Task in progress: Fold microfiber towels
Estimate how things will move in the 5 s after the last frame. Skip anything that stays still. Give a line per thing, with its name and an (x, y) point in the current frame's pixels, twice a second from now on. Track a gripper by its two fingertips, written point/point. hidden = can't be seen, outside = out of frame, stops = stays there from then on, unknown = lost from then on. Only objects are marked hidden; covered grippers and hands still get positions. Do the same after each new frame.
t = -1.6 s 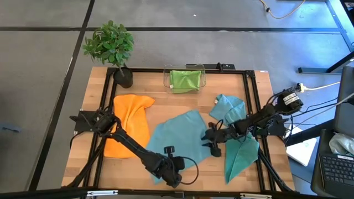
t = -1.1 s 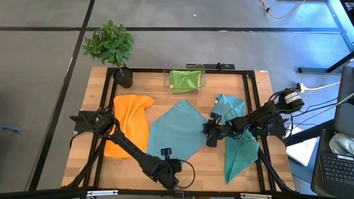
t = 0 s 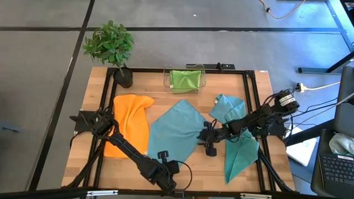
light blue microfiber towel: (176, 133) (182, 134) (188, 136) (192, 138) (192, 143) (188, 145) (188, 145) (186, 142) (184, 139) stops
robot's left gripper: (173, 169)/(173, 169) (177, 171)/(177, 171) (185, 175)/(185, 175) (173, 160)/(173, 160) (173, 168)/(173, 168) (171, 179)/(171, 179) (172, 178)/(172, 178) (173, 178)/(173, 178) (177, 171)/(177, 172) (181, 171)/(182, 172) (184, 168)/(184, 169)
robot's right gripper: (202, 146)/(201, 141) (214, 145)/(214, 139) (212, 146)/(211, 140) (202, 156)/(202, 150) (212, 165)/(211, 159) (205, 140)/(205, 134) (190, 132)/(190, 126) (185, 130)/(185, 124) (183, 121)/(183, 116) (195, 129)/(194, 124) (203, 139)/(203, 133)

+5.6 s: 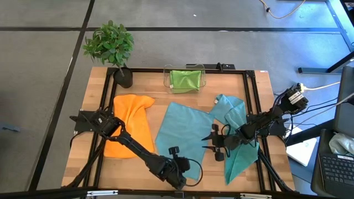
robot's left gripper: (186, 162)/(186, 163) (188, 161)/(188, 161) (188, 160)/(189, 161) (188, 161)/(188, 161) (186, 162)/(186, 163) (183, 162)/(183, 163) (183, 159)/(183, 160) (180, 162)/(180, 163) (176, 169)/(177, 171) (185, 173)/(184, 179) (187, 169)/(186, 175)
robot's right gripper: (202, 147)/(202, 141) (203, 150)/(202, 144) (203, 152)/(202, 146) (202, 153)/(201, 147) (202, 160)/(200, 154) (200, 165)/(198, 159) (198, 167)/(196, 160) (206, 161)/(204, 155) (209, 156)/(208, 149) (210, 169)/(207, 163) (211, 174)/(209, 168)

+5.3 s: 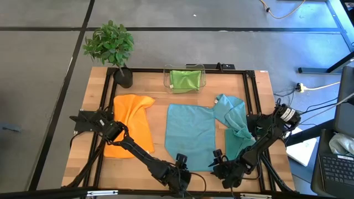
robot's left gripper: (187, 169)/(186, 175) (188, 163)/(188, 169) (188, 167)/(188, 168) (187, 169)/(187, 170) (186, 171)/(185, 174) (183, 169)/(183, 172) (183, 169)/(183, 172) (184, 169)/(184, 169) (188, 168)/(188, 168) (189, 165)/(189, 165) (190, 162)/(190, 162)
robot's right gripper: (211, 173)/(209, 167) (209, 175)/(207, 169) (208, 180)/(207, 173) (206, 178)/(204, 171) (205, 177)/(203, 171) (205, 177)/(203, 171) (205, 177)/(203, 170) (205, 177)/(203, 170) (197, 173)/(196, 166) (195, 171)/(194, 165) (191, 163)/(191, 157)

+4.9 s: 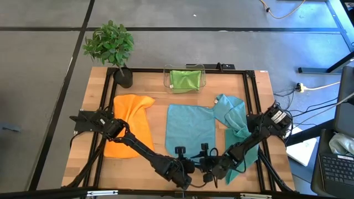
robot's left gripper: (190, 162)/(190, 162) (190, 162)/(190, 162) (188, 158)/(188, 160) (180, 159)/(180, 159) (188, 166)/(188, 166) (188, 157)/(189, 162) (186, 154)/(187, 159) (185, 152)/(186, 156) (183, 148)/(184, 153) (175, 151)/(176, 155) (172, 152)/(173, 156)
robot's right gripper: (192, 165)/(191, 159) (192, 159)/(192, 154) (193, 157)/(193, 157) (194, 156)/(194, 155) (192, 155)/(192, 155) (189, 157)/(189, 157) (188, 155)/(188, 155) (187, 151)/(187, 151) (189, 149)/(189, 149) stops

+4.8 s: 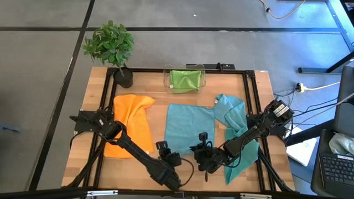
light blue microfiber towel: (190, 130) (189, 131) (190, 130) (190, 130) (190, 130) (190, 130) (190, 132) (191, 137) (192, 140) stops
robot's left gripper: (170, 150)/(171, 154) (180, 164)/(182, 169) (183, 154)/(186, 159) (181, 150)/(184, 155) (176, 151)/(179, 154) (176, 154)/(176, 154) (169, 155)/(169, 155) (165, 167)/(165, 167) (170, 177)/(170, 177) (165, 169)/(164, 174) (169, 171)/(167, 176)
robot's right gripper: (190, 148)/(190, 148) (190, 147)/(190, 147) (190, 145)/(190, 145) (190, 145)/(190, 145) (190, 145)/(190, 145) (190, 145)/(190, 145) (190, 149)/(190, 149) (197, 169)/(197, 168) (201, 177)/(198, 171) (219, 178)/(214, 169) (220, 176)/(218, 170)

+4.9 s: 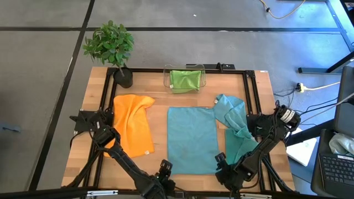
light blue microfiber towel: (192, 141) (192, 141) (192, 141) (192, 142) (192, 144) (192, 148) (192, 138) (192, 135) stops
robot's left gripper: (170, 172)/(168, 177) (170, 168)/(167, 173) (170, 171)/(169, 172) (170, 172)/(170, 172) (171, 177)/(171, 177) (168, 176)/(168, 176) (170, 139)/(170, 139) (169, 130)/(169, 130) (167, 127)/(167, 127) (167, 123)/(167, 123) (166, 124)/(166, 125)
robot's right gripper: (220, 176)/(217, 169) (222, 175)/(219, 169) (223, 174)/(221, 168) (222, 173)/(220, 170) (223, 172)/(223, 172) (225, 167)/(224, 167) (219, 133)/(219, 133) (217, 127)/(217, 126) (217, 119)/(217, 118) stops

